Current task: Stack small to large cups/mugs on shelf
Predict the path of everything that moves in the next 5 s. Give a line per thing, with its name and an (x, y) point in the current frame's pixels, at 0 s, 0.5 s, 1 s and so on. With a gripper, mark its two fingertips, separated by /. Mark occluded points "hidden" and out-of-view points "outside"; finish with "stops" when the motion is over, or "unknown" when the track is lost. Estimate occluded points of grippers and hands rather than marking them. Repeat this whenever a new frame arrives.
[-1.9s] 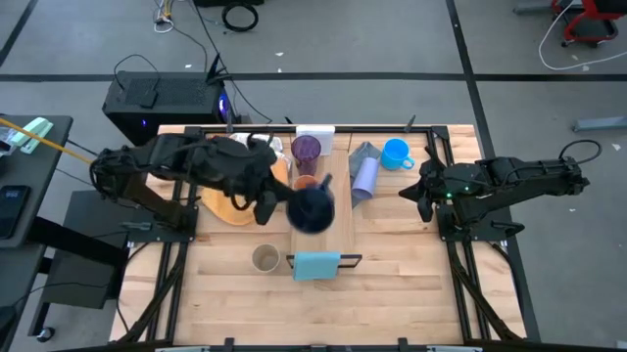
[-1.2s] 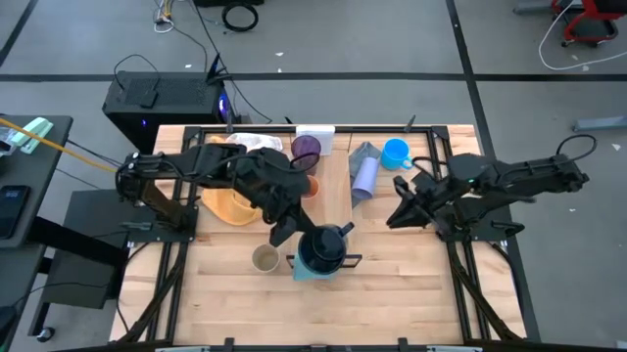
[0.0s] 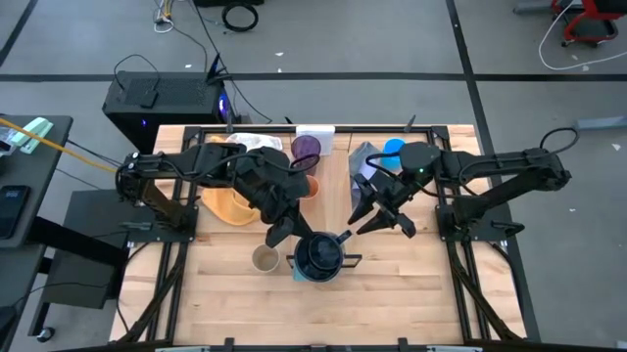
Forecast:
dark navy mug: (319, 257) (320, 258) (320, 259) (320, 258) (320, 256) (320, 255) (320, 253) (319, 230) (319, 228) (317, 210) (332, 200)
robot's left gripper: (312, 235)/(312, 236) (312, 236)/(312, 236) (314, 237)/(314, 238) (313, 238)/(313, 238) (314, 236)/(314, 236) (314, 235)/(314, 236) (318, 229)/(318, 231) (331, 206)/(331, 209) (333, 205)/(333, 210) (339, 203)/(338, 212) (340, 190)/(338, 202)
robot's right gripper: (358, 234)/(350, 224) (359, 232)/(349, 222) (357, 234)/(348, 224) (352, 242)/(341, 231) (348, 247)/(338, 236) (344, 243)/(341, 240) (343, 244)/(340, 240) (343, 237)/(340, 233) (342, 235)/(340, 232) (339, 234)/(337, 232) (343, 239)/(342, 239)

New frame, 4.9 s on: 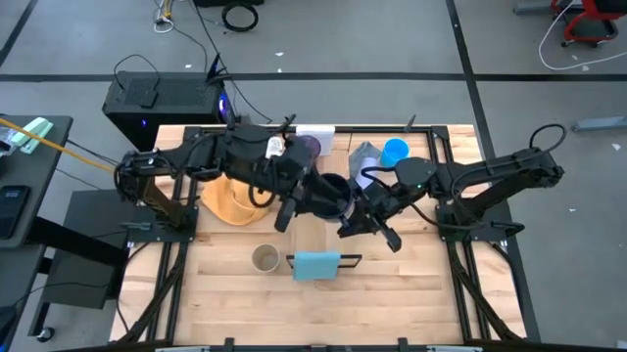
dark navy mug: (332, 198) (329, 211) (327, 218) (329, 221) (328, 221) (321, 227) (319, 228) (325, 224) (327, 218) (325, 220) (323, 224)
robot's left gripper: (341, 195)/(339, 206) (308, 142)/(308, 152) (300, 144)/(301, 154) (300, 145)/(300, 155) (299, 147)/(300, 157) (299, 151)/(299, 163) stops
robot's right gripper: (341, 235)/(340, 234) (340, 248)/(340, 247) (336, 253)/(336, 252) (344, 260)/(344, 259) (344, 248)/(343, 248) (336, 257)/(335, 256) (335, 256)/(334, 256) (344, 250)/(343, 249) (344, 241)/(344, 241) (344, 246)/(343, 245) (341, 249)/(340, 248)

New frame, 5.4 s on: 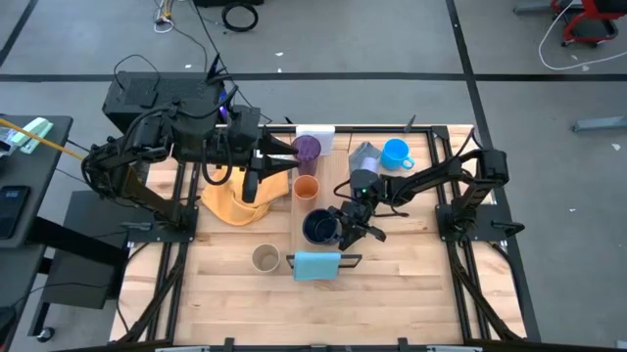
robot's right gripper: (340, 250)/(339, 249) (337, 250)/(336, 250) (336, 251)/(335, 250) (336, 251)/(333, 248) (337, 252)/(332, 248) (337, 251)/(331, 247) (334, 249)/(328, 244) (333, 246)/(328, 241) (340, 240)/(335, 234) (343, 239)/(338, 234) (337, 223)/(335, 218)

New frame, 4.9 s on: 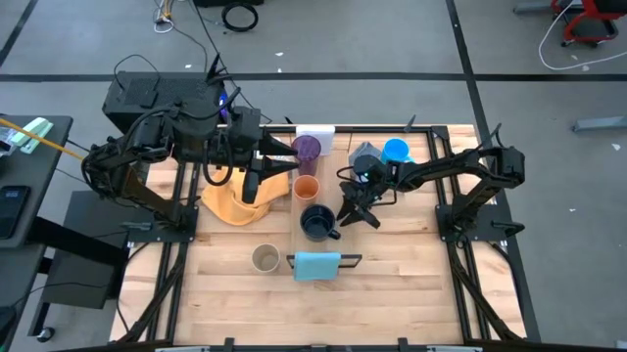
robot's left gripper: (298, 153)/(298, 165) (298, 153)/(298, 165) (298, 153)/(298, 165) (298, 153)/(298, 165) (298, 153)/(298, 165) (298, 155)/(298, 168) (291, 168)/(291, 180) (282, 176)/(282, 186) stops
robot's right gripper: (339, 226)/(336, 221) (332, 217)/(332, 216) (327, 218)/(327, 218) (325, 220)/(325, 220) (330, 222)/(330, 221) (345, 201)/(344, 201) (381, 193)/(380, 192) (383, 205)/(383, 203) (371, 211)/(369, 204) (364, 210)/(363, 197) (355, 206)/(354, 194)

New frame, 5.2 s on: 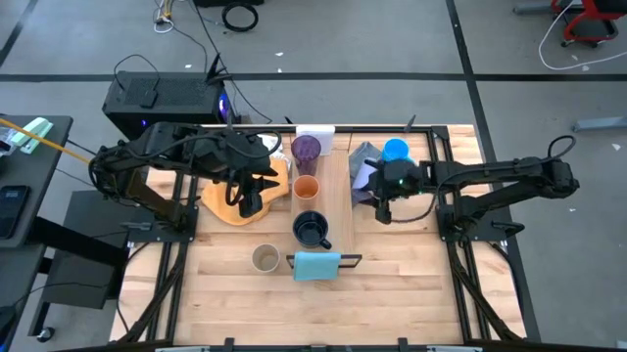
robot's left gripper: (277, 175)/(278, 184) (276, 175)/(278, 184) (274, 176)/(275, 185) (273, 183)/(274, 192) stops
robot's right gripper: (359, 203)/(360, 192) (361, 197)/(362, 189) (362, 198)/(363, 189) (361, 195)/(363, 186) (363, 189)/(365, 180) (365, 185)/(367, 176) (364, 185)/(367, 176) (363, 184)/(363, 184) (361, 190)/(362, 188) (361, 202)/(363, 194) (364, 198)/(364, 189)

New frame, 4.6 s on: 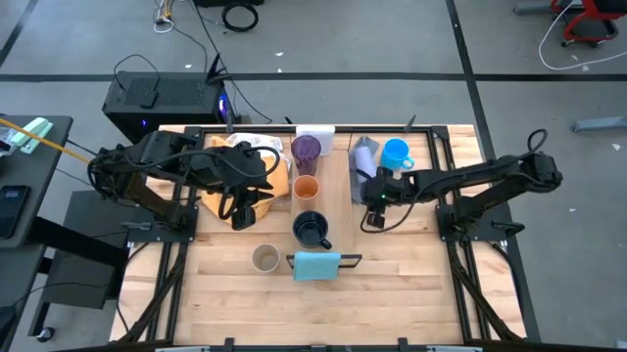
robot's left gripper: (272, 188)/(273, 195) (272, 187)/(272, 194) (266, 184)/(267, 191) (256, 178)/(257, 186) stops
robot's right gripper: (361, 203)/(363, 195) (368, 201)/(367, 192) (367, 193)/(366, 185) (368, 187)/(367, 180) (368, 189)/(369, 182) (368, 194)/(370, 187) (369, 194)/(371, 185) (369, 185)/(371, 175) (369, 178)/(371, 169) (369, 170)/(370, 168) (368, 168)/(368, 168)

